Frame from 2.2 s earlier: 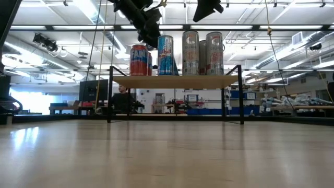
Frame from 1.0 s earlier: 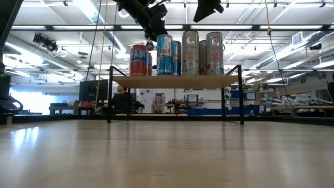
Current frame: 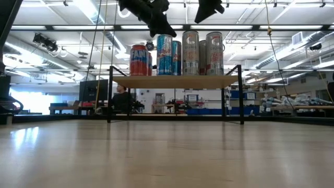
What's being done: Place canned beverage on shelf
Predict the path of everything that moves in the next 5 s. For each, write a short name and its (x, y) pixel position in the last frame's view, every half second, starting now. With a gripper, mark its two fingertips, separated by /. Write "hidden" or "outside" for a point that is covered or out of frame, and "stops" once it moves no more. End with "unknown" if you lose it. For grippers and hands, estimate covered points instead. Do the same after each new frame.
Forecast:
robot's left gripper: (175, 35)/(176, 35) (177, 36)/(177, 36) (177, 40)/(177, 40) (174, 45)/(174, 45) (171, 47)/(171, 47) (169, 49)/(169, 49) (168, 45)/(168, 45) (165, 40)/(165, 39) (161, 36)/(161, 36) (166, 31)/(166, 31) (162, 36)/(163, 36)
robot's right gripper: (196, 22)/(197, 23) (196, 22)/(197, 23) (196, 22)/(197, 23) (196, 22)/(197, 23) (196, 22)/(197, 23) (196, 22)/(197, 23) (196, 22)/(197, 23) (194, 21)/(195, 22) (190, 26)/(191, 27) stops

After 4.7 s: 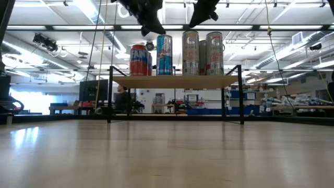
robot's left gripper: (165, 33)/(165, 33) (162, 37)/(162, 37) (160, 40)/(160, 40) (159, 41)/(159, 41) (160, 40)/(160, 40) (160, 28)/(160, 28) (161, 30)/(161, 29) (162, 34)/(162, 33) (163, 36)/(163, 36) (166, 35)/(167, 35) (163, 37)/(163, 37)

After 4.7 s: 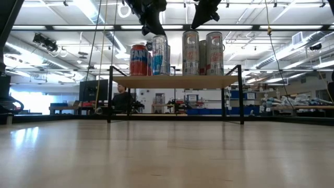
robot's left gripper: (165, 36)/(165, 36) (163, 38)/(163, 37) (164, 37)/(164, 36) (164, 37)/(164, 37) (156, 26)/(156, 26) (159, 30)/(159, 30) (161, 36)/(161, 35) (164, 36)/(164, 35) (166, 33)/(166, 33) (162, 11)/(162, 11) (160, 11)/(160, 11)

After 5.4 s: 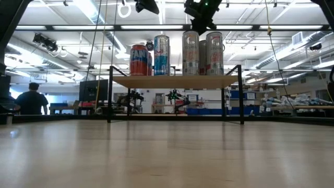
robot's right gripper: (190, 40)/(190, 40) (192, 42)/(192, 42) (189, 42)/(189, 42) (189, 40)/(189, 40) (192, 30)/(192, 30) (193, 32)/(193, 32) (191, 32)/(191, 32) (193, 34)/(193, 34) (201, 37)/(201, 37) (206, 41)/(206, 41) (208, 43)/(208, 43)

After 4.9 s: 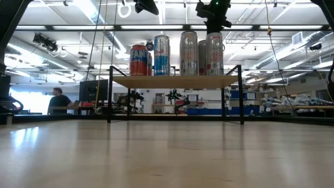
robot's right gripper: (208, 42)/(208, 42) (209, 44)/(209, 44) (213, 45)/(213, 45) (210, 44)/(210, 44) (208, 39)/(208, 39) (202, 39)/(202, 39) (204, 42)/(204, 42) stops

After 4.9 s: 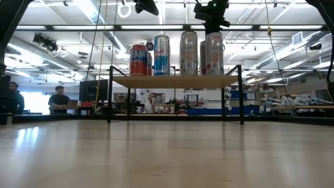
robot's right gripper: (207, 43)/(207, 43) (205, 41)/(207, 41) (203, 27)/(208, 29) (203, 25)/(208, 28) (203, 25)/(208, 28) (200, 25)/(208, 31) (202, 39)/(211, 43) (203, 42)/(211, 45) (205, 42)/(211, 45) (200, 40)/(206, 43) (205, 38)/(210, 40)

